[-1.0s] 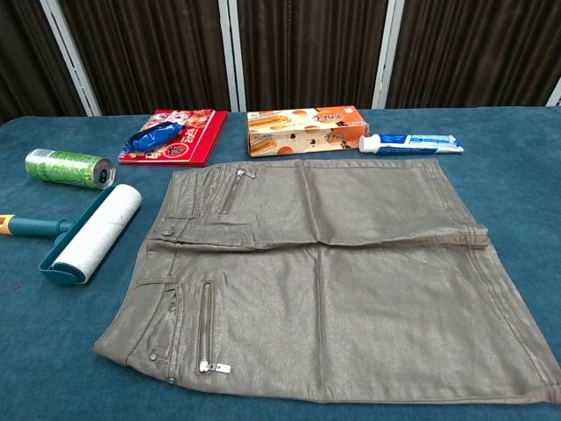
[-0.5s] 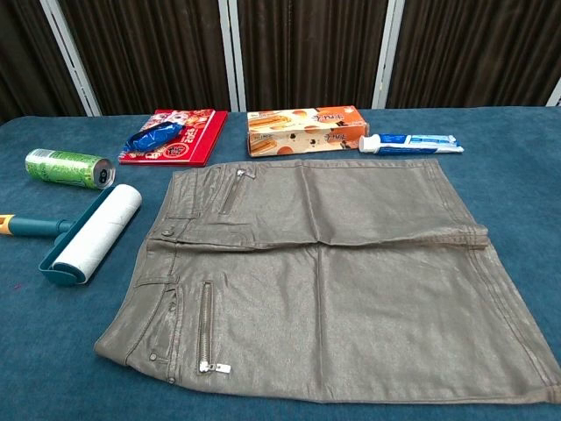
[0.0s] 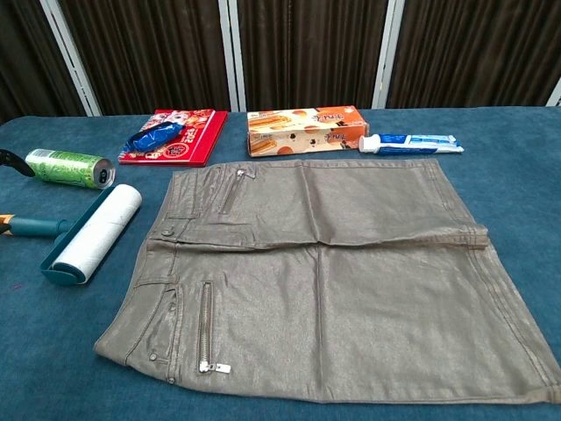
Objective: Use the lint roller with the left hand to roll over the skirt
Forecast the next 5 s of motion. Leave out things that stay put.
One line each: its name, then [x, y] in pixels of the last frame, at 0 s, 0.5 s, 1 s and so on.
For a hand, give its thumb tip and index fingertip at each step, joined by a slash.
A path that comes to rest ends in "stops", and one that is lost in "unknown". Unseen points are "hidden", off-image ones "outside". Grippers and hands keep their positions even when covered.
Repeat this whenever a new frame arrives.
teal lint roller with white roll: [81, 232] [81, 232] [87, 232] [91, 232] [92, 232] [100, 225] [120, 206] [185, 196] [271, 226] [303, 263] [238, 247]
five-fingered robot hand: [10, 226]/[33, 175] [39, 239]/[60, 205] [60, 245]/[85, 211] [66, 239]/[85, 214] [68, 234]/[82, 220] [73, 231]/[89, 213] [90, 213]/[104, 196] [151, 194]/[166, 180] [237, 207]/[255, 196] [271, 236]/[289, 226] [207, 223]/[226, 214]

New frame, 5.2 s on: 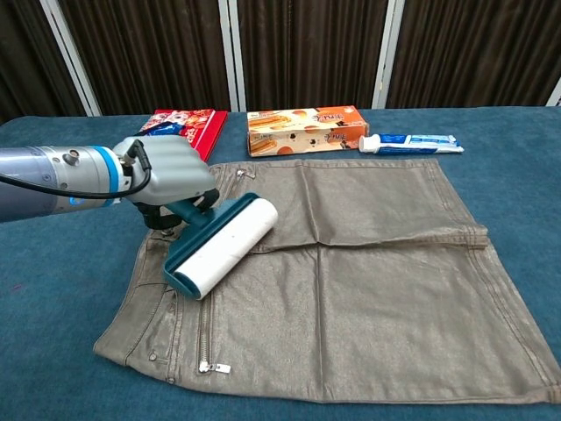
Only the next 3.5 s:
teal lint roller with white roll: [212, 240] [225, 249] [288, 279] [315, 290] [256, 260] [168, 233] [107, 228] [82, 230]
five-fingered robot hand: [181, 218]/[201, 210] [195, 226]/[213, 217] [256, 252]/[276, 243] [284, 262]/[304, 254] [226, 239]/[245, 231] [138, 221]/[157, 210] [75, 220]/[96, 206] [49, 219]/[71, 207]

